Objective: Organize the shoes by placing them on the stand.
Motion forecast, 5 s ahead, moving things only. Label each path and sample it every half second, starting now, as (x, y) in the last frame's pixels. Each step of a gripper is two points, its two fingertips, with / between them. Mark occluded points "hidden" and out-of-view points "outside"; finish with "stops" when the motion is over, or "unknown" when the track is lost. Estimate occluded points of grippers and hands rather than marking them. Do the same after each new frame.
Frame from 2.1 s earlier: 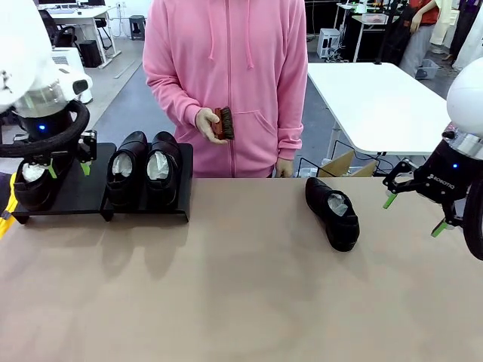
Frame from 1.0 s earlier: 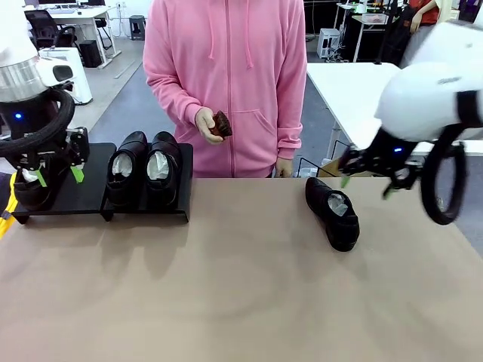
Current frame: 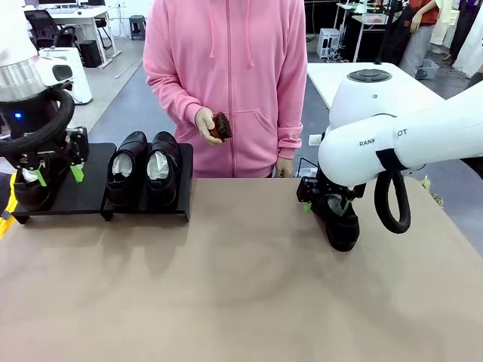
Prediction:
black leather shoe with paper stuffing: (333, 214) (333, 214) (333, 214) (333, 214) (333, 214) (337, 200) (321, 218) (291, 257) (276, 279) (271, 291) (269, 296)
robot's right gripper: (343, 207)/(309, 208) (338, 206)/(305, 207) (338, 208)/(306, 210) (333, 211)/(309, 212) (327, 213)/(320, 213) (329, 206)/(327, 206) (317, 200)/(315, 200) (275, 259)/(273, 259) (266, 275)/(261, 274) (273, 283)/(245, 278) (282, 276)/(238, 265)

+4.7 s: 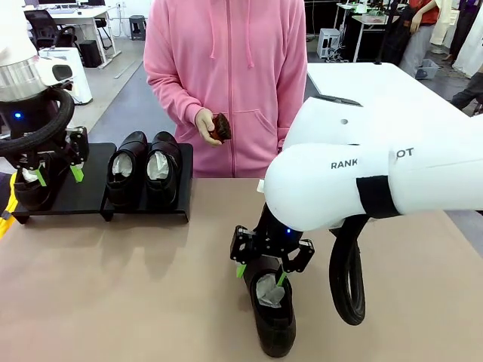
robot's left gripper: (77, 178)/(47, 181) (77, 178)/(46, 181) (77, 178)/(46, 181) (79, 180)/(48, 183) (124, 212)/(91, 215) (152, 254)/(117, 267) (160, 260)/(125, 272) (236, 295)/(203, 301) (253, 293)/(224, 296) (274, 300)/(245, 301) (272, 311)/(243, 313)
robot's right gripper: (276, 281)/(240, 272) (282, 278)/(238, 268) (282, 279)/(238, 268) (288, 272)/(244, 261) (391, 207)/(347, 191) (403, 207)/(359, 189) stops

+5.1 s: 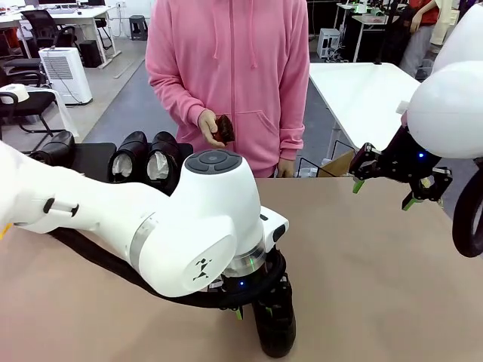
black leather shoe with paper stuffing: (269, 296) (267, 296) (265, 289) (230, 228) (172, 175) (162, 173) (164, 175) (114, 150) (63, 125) (62, 139) (65, 148)
robot's left gripper: (271, 313)/(244, 314) (260, 317)/(253, 317) (255, 316)/(253, 316) (219, 254)/(218, 255) (148, 192)/(146, 192) (141, 191)/(140, 191) (143, 193)/(141, 193) (98, 159)/(96, 159) (34, 142)/(32, 142) (34, 159)/(33, 159) (40, 167)/(39, 167)

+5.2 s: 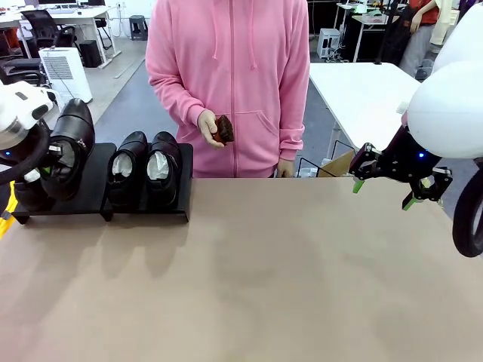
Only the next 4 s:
black leather shoe with paper stuffing: (68, 150) (69, 152) (74, 155) (81, 158) (84, 163) (85, 168) stops
robot's left gripper: (44, 169)/(42, 169) (45, 171)/(43, 171) (50, 173)/(48, 173) (59, 177)/(58, 177) (64, 182)/(62, 182) (67, 178)/(56, 180) (66, 169)/(54, 170) stops

